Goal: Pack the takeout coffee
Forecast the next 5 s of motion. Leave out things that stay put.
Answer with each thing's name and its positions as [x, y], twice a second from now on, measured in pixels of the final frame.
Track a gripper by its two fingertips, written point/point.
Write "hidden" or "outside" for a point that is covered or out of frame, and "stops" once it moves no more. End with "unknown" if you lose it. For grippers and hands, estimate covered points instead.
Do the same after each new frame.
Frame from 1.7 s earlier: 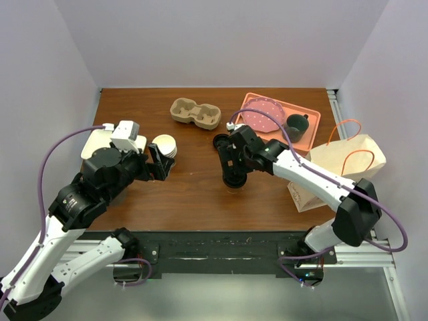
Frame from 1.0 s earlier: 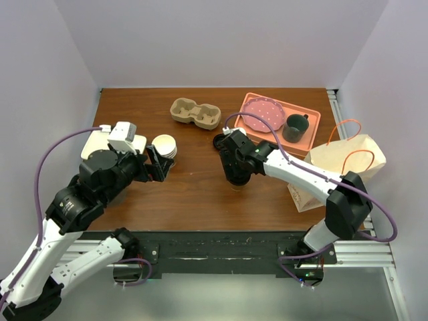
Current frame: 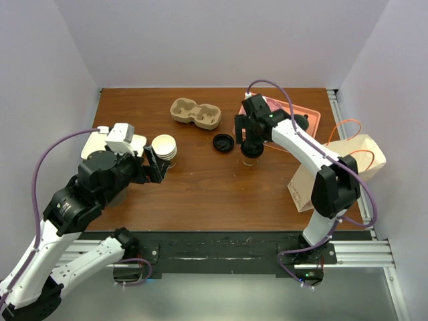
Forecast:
paper bag with orange handles: [336, 172] [336, 172] [336, 172] [336, 172] [318, 178] [300, 184] [246, 180] [237, 176] stops
robot's left gripper: [145, 158]/[169, 161] [160, 157]/[182, 162] [166, 158]/[188, 162] [168, 156]/[190, 160] [166, 156]/[188, 162] [159, 153]/[183, 159] [156, 152]/[180, 156] [150, 152]/[175, 151] [161, 120]/[185, 120] [178, 98]/[193, 99] [186, 98]/[200, 100]
robot's right gripper: [241, 142]/[264, 140] [266, 123]/[291, 122] [299, 138]/[323, 137] [299, 156]/[310, 156] [301, 156]/[301, 156] [276, 162]/[276, 162] [216, 152]/[216, 152] [197, 133]/[209, 137] [201, 130]/[215, 128] [237, 114]/[252, 111] [236, 116]/[252, 115]

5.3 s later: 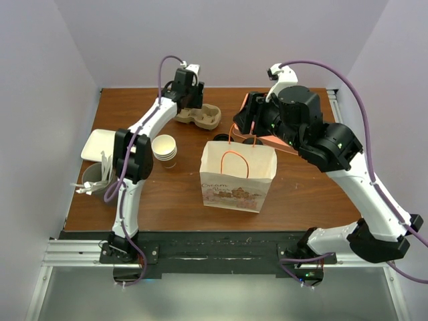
robot's left gripper: [186, 101]/[199, 103] [187, 106]/[199, 108] stops

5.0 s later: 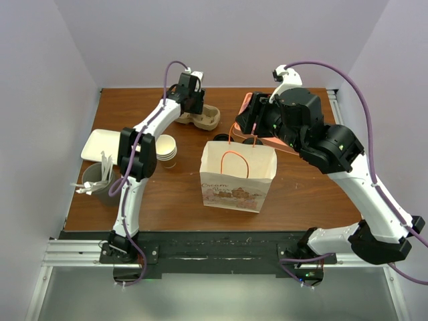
cardboard cup carrier: [195, 114] [195, 114] [195, 114] [195, 113] [194, 106] [195, 89] [199, 76] [207, 119] [216, 121] [221, 126] [223, 130]
robot's left gripper: [189, 108]/[199, 110] [190, 110]/[199, 111] [190, 111]/[198, 113] [191, 108]/[197, 109] [190, 104]/[197, 105] [190, 91]/[197, 92] [188, 69]/[197, 69] [204, 126]/[211, 124] [217, 124]/[223, 121] [216, 128]/[221, 124] [220, 131]/[225, 128]
robot's right gripper: [238, 118]/[254, 118] [238, 118]/[254, 118] [238, 118]/[254, 118] [238, 119]/[254, 119] [239, 120]/[255, 121] [246, 121]/[262, 122] [260, 133]/[277, 133] [273, 143]/[290, 143] [251, 160]/[265, 154] [244, 174]/[256, 159] [237, 168]/[241, 161]

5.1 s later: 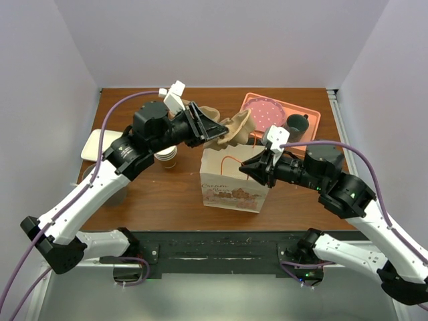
paper bag with orange handles: [237, 176] [238, 179] [238, 180] [238, 181] [238, 182] [239, 183] [239, 184] [239, 184] [240, 184] [240, 187] [241, 189]
cardboard cup carrier: [224, 130] [233, 141] [235, 141] [237, 141] [236, 140] [233, 139] [227, 143] [223, 148] [225, 147] [230, 148] [234, 149]
robot's left gripper: [221, 132]/[227, 129] [228, 141]/[235, 140] [230, 144]/[238, 144] [232, 145]/[240, 143] [228, 139]/[236, 137] [225, 139]/[232, 137] [219, 145]/[225, 142] [215, 152]/[220, 147] [218, 150]/[223, 145] [223, 148]/[229, 145] [226, 152]/[233, 150]
robot's right gripper: [239, 167]/[241, 164] [243, 168]/[243, 168] [244, 170]/[244, 170] [243, 169]/[243, 169] [243, 170]/[243, 170] [244, 168]/[244, 168] [244, 165]/[244, 165] [244, 163]/[244, 163] [241, 171]/[241, 171] [243, 178]/[243, 178] [245, 178]/[248, 170]

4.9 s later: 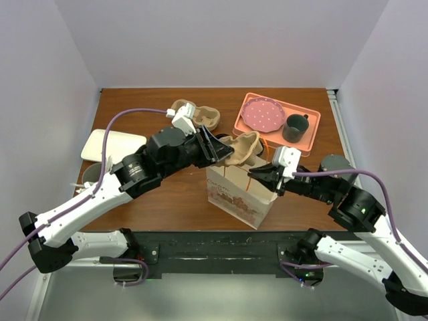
paper bag with orange handles: [241, 189] [240, 190] [239, 191] [238, 190] [236, 190] [234, 189] [233, 187] [231, 184] [232, 183] stops
cardboard cup carrier: [233, 148] [237, 150] [239, 150] [239, 151] [239, 152] [239, 153] [237, 159] [235, 163] [235, 166] [235, 172] [235, 172]
robot's left gripper: [225, 151]/[232, 149] [228, 151]/[235, 151] [229, 150]/[237, 151] [228, 150]/[236, 151] [228, 150]/[236, 151] [228, 150]/[236, 152] [225, 154]/[233, 158] [223, 157]/[230, 161] [225, 156]/[233, 162] [225, 159]/[236, 167] [224, 153]/[237, 163]
robot's right gripper: [247, 173]/[248, 170] [245, 180]/[250, 165] [277, 146]/[285, 144] [271, 164]/[283, 162] [262, 179]/[273, 177] [268, 184]/[268, 184] [268, 176]/[268, 176] [267, 174]/[267, 174] [264, 170]/[264, 170] stops

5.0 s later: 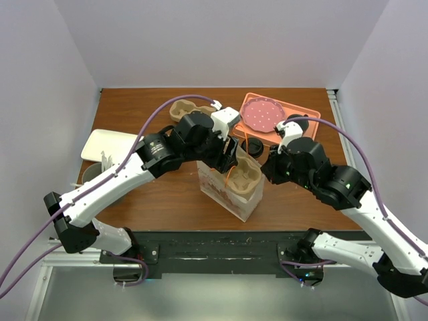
paper bag with orange handles: [231, 181] [226, 181] [227, 181] [227, 181] [227, 181] [227, 184] [226, 184] [227, 184] [226, 183] [223, 179] [218, 181]
cardboard cup carrier: [235, 172] [231, 170] [231, 170] [232, 170] [230, 174] [223, 185] hidden hidden hidden hidden [213, 191]
robot's left gripper: [224, 153]/[237, 163] [219, 154]/[232, 163] [215, 146]/[230, 155] [216, 150]/[231, 159] [218, 152]/[232, 161] [218, 153]/[232, 162] [201, 149]/[216, 155] [186, 157]/[201, 162] [197, 156]/[197, 156] [197, 156]/[197, 156] [182, 161]/[182, 161]
robot's right gripper: [262, 168]/[263, 167] [258, 155]/[263, 153] [259, 152]/[268, 151] [259, 175]/[268, 176] [262, 181]/[265, 182] [263, 178]/[263, 178] [259, 175]/[263, 176] [257, 165]/[266, 166] [264, 155]/[264, 155] [263, 144]/[265, 144] [262, 126]/[278, 126]

